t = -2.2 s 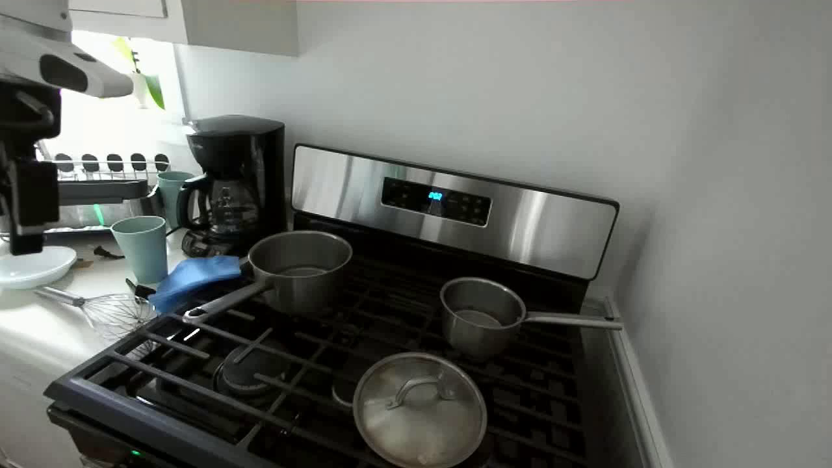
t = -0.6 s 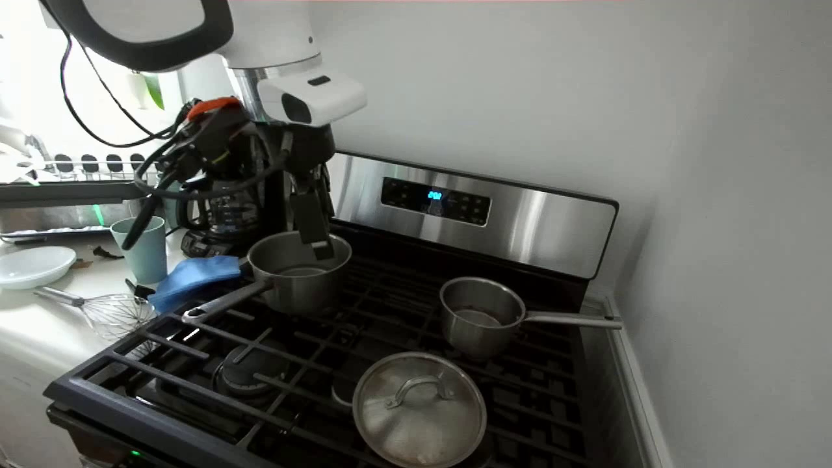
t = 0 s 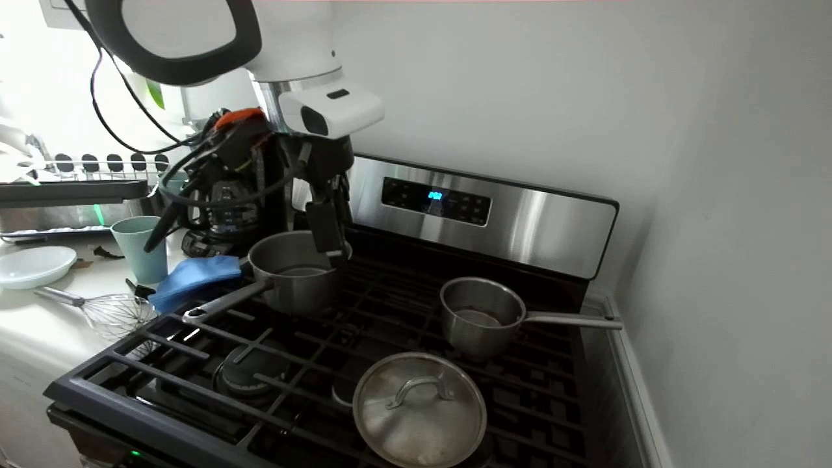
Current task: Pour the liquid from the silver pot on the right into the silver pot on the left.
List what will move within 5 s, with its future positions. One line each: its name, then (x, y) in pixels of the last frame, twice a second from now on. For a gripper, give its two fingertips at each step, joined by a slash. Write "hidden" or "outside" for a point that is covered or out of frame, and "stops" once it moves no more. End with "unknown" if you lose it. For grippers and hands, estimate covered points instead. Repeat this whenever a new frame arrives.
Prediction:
small silver saucepan: (494, 317) (494, 317) (494, 317) (494, 317) (494, 317) (494, 317) (494, 317) (494, 316) (491, 296) (474, 270) (440, 251)
gripper: (344, 267)/(349, 230) (422, 289)/(410, 256) (470, 325)/(450, 291) (498, 340)/(480, 301) (491, 348)/(480, 309) (488, 348)/(483, 323) (488, 345)/(487, 340) (488, 344)/(487, 341) (489, 325)/(488, 322) (487, 291)/(486, 288) (453, 271)/(451, 269)

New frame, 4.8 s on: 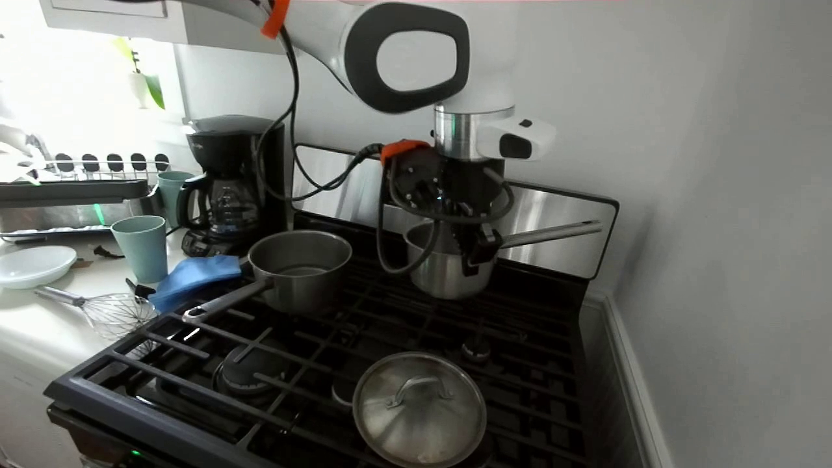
small silver saucepan: (463, 255) (407, 245) (402, 255) (398, 259) (367, 236) (335, 215) (326, 198) (330, 184) (332, 179) (334, 172) (333, 165)
gripper: (473, 279)/(471, 276) (418, 262)/(416, 259) (420, 275)/(418, 272) (416, 279)/(414, 276) (392, 249)/(389, 247) (361, 213)/(358, 213) (348, 193)/(345, 193) (349, 172)/(346, 173) (347, 162)/(345, 164) (343, 158)/(341, 159) (341, 152)/(339, 154)

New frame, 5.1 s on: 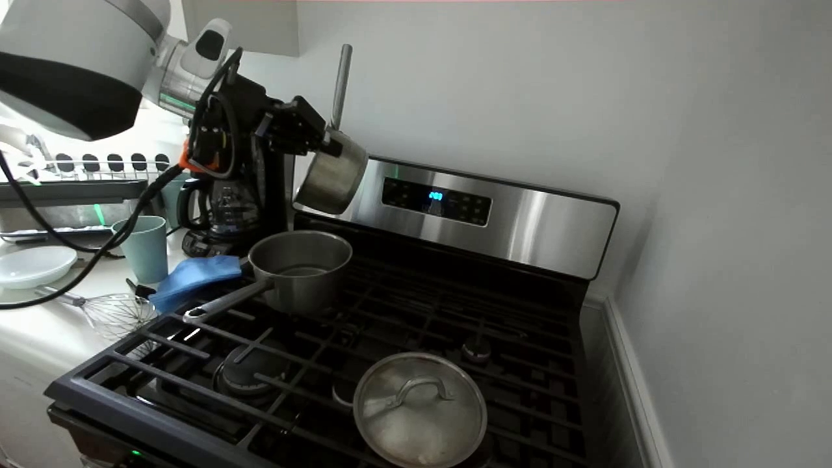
small silver saucepan: (333, 164) (332, 158) (334, 152) (335, 143) (334, 133) (326, 118) (327, 121) (335, 146) (335, 178) (341, 205) (348, 208)
gripper: (341, 151)/(339, 153) (339, 148)/(337, 149) (340, 141)/(339, 143) (342, 132)/(340, 134) (339, 123)/(337, 125) (326, 103)/(325, 105) (327, 103)/(326, 105) (339, 134)/(337, 136) (339, 172)/(337, 173) (346, 213)/(345, 213) (354, 215)/(353, 214)

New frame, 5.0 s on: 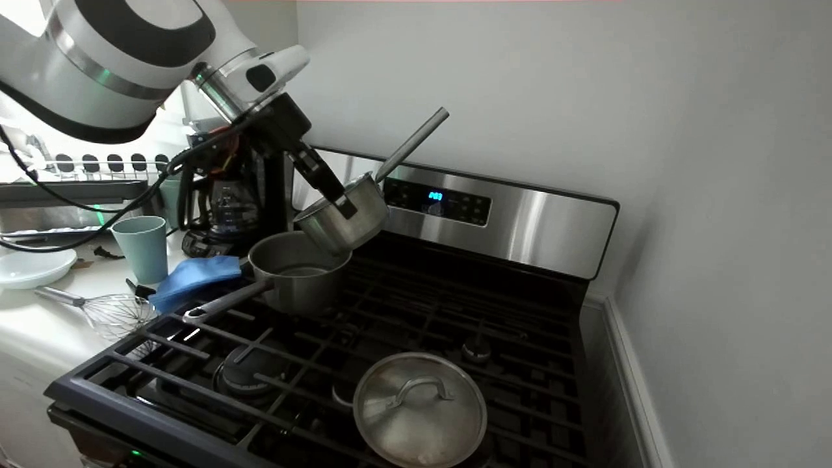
small silver saucepan: (348, 208) (362, 216) (365, 243) (403, 257) (442, 275) (470, 288) (480, 298) (490, 308) (499, 317) stops
gripper: (354, 215)/(353, 214) (366, 223)/(365, 222) (364, 252)/(364, 250) (393, 271)/(393, 268) (430, 293)/(430, 290) (455, 310)/(455, 307) (470, 327)/(471, 325) (475, 333)/(476, 330) (479, 339)/(481, 334) (489, 328)/(496, 305) (490, 283)/(489, 254)

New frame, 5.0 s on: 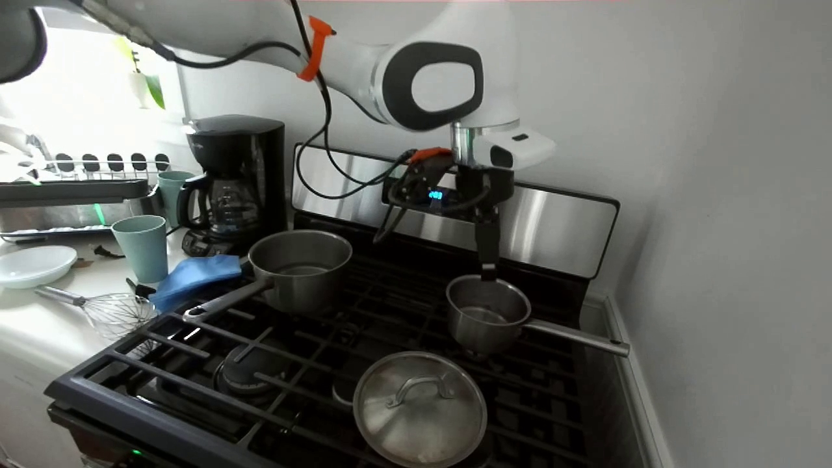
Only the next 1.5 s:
gripper: (490, 283)/(489, 254) (452, 231)/(436, 213) (405, 184)/(384, 170) (371, 150)/(353, 132)

